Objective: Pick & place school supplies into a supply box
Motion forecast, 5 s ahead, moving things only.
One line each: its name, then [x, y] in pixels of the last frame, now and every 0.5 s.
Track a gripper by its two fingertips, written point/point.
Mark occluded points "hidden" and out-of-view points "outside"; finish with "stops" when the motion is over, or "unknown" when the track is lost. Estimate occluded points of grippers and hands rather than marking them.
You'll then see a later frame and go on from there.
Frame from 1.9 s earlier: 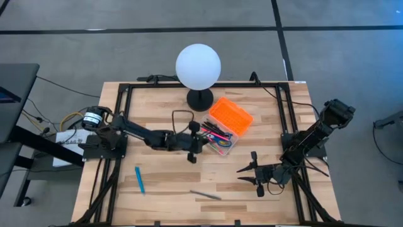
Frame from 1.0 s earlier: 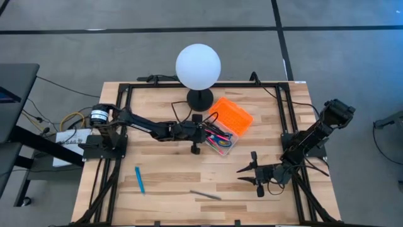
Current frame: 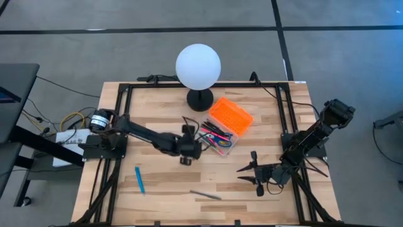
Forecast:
gray pen: [206, 195] [206, 195] [206, 195] [206, 195] [206, 195] [206, 195] [207, 193] [209, 192] [218, 186] [224, 179] [221, 167]
robot's left gripper: [196, 140]/[195, 145] [176, 161]/[177, 166] [172, 174]/[174, 180] [171, 176]/[173, 182] [170, 174]/[172, 179] stops
robot's right gripper: [237, 177]/[237, 172] [237, 177]/[236, 171] [223, 189]/[221, 184] [207, 192]/[206, 186] [209, 197]/[208, 192] [207, 198]/[206, 193] [210, 195]/[209, 191] [212, 192]/[212, 192] [222, 185]/[222, 185] [227, 179]/[227, 179] [223, 170]/[223, 170]

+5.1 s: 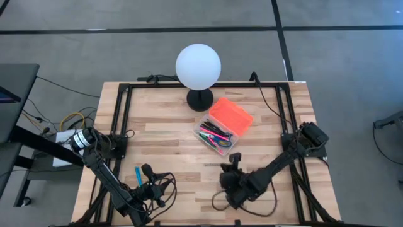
gray pen: [220, 165] [212, 143] [209, 136] [208, 137] stops
robot's left gripper: [170, 173]/[172, 178] [170, 173]/[172, 178] [170, 173]/[172, 178] [170, 173]/[172, 179] [169, 175]/[171, 180] [165, 179]/[167, 184] [149, 186]/[153, 190] [133, 179]/[137, 182] [134, 182]/[141, 186] [136, 182]/[143, 186] [142, 179]/[146, 185]
robot's right gripper: [222, 165]/[222, 165] [217, 138]/[217, 138] [218, 132]/[219, 131] [217, 135]/[219, 131] [224, 145]/[226, 140] [243, 161]/[244, 156] [245, 164]/[246, 159] [248, 170]/[249, 165] stops

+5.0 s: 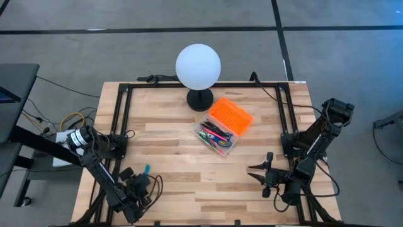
blue marker: [144, 178] [150, 178] [153, 178] [163, 180] [177, 178] [186, 169] [194, 159] [203, 149] [211, 139] [214, 131] [215, 128]
robot's left gripper: [142, 179]/[146, 185] [147, 179]/[149, 183] [151, 180]/[152, 183] [163, 182]/[164, 184] [176, 178]/[177, 181] [191, 165]/[191, 167] [194, 155]/[194, 156] [199, 157]/[199, 158] [209, 136]/[209, 138] [210, 129]/[210, 134] [206, 130]/[206, 136]
robot's right gripper: [248, 173]/[248, 168] [248, 174]/[248, 168] [247, 174]/[248, 169] [248, 175]/[248, 169] [248, 175]/[248, 169] [248, 175]/[248, 169] [248, 175]/[248, 170] [248, 175]/[248, 170] [248, 175]/[248, 170] [248, 175]/[248, 170] [243, 165]/[244, 160]

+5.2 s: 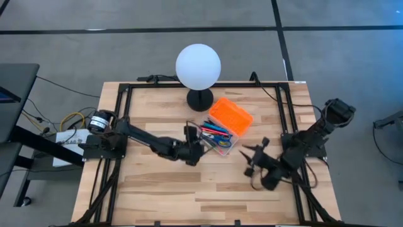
supply box with orange lid: [223, 126] [223, 126] [223, 126] [223, 126] [223, 126] [223, 126] [222, 125] [221, 124] [220, 128] [218, 135] [214, 143]
gray pen: [209, 140] [209, 140] [209, 140] [209, 140] [209, 140] [209, 140] [207, 138] [206, 136] [207, 142] [208, 152] [209, 162]
blue marker: [215, 127] [215, 127] [215, 127] [215, 127] [215, 127] [215, 127] [214, 126] [213, 124] [213, 130] [211, 139] [208, 149]
green and white marker: [206, 137] [206, 137] [206, 137] [206, 137] [206, 137] [206, 136] [205, 135] [204, 133] [204, 139] [204, 149] [204, 160]
robot's left gripper: [201, 138]/[201, 143] [196, 151]/[196, 157] [191, 153]/[191, 158] stops
robot's right gripper: [239, 151]/[242, 146] [230, 131]/[233, 127] [235, 113]/[239, 110] [239, 112]/[243, 109] [243, 114]/[246, 111] [246, 115]/[249, 112] [247, 116]/[248, 115] [247, 115]/[247, 115] [246, 117]/[246, 117] [239, 116]/[239, 116] [234, 122]/[234, 122]

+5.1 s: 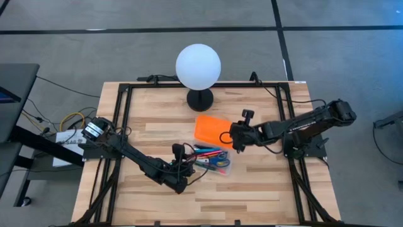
supply box with orange lid: [213, 144] [213, 147] [212, 152] [212, 158] stops
gray pen: [209, 165] [209, 166] [208, 168] [205, 172] stops
blue marker: [208, 151] [208, 152] [208, 155] [208, 160] stops
green and white marker: [204, 162] [204, 163] [203, 165] [201, 169] stops
robot's right gripper: [233, 123]/[233, 123] [233, 126]/[233, 126] [229, 135]/[229, 135] [228, 144]/[228, 144] [227, 151]/[227, 151] [228, 155]/[228, 155] [235, 134]/[236, 132] [229, 133]/[233, 126] [234, 136]/[238, 130] [235, 139]/[239, 133] [233, 139]/[237, 133]

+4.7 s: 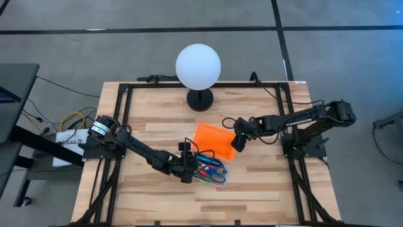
supply box with orange lid: [213, 155] [213, 156] [213, 156] [212, 158] [211, 158] [210, 159] [210, 160] [210, 161] stops
gray pen: [205, 173] [205, 174] [204, 174] [202, 175] [201, 175] [200, 175] [198, 175] stops
robot's right gripper: [235, 138]/[239, 133] [232, 141]/[236, 135] [229, 141]/[232, 135] [228, 147]/[230, 140] [225, 148]/[226, 141] [223, 150]/[223, 143] [228, 153]/[228, 147] [228, 153]/[228, 148] [227, 152]/[227, 150] [225, 154]/[225, 152] [224, 160]/[224, 157]

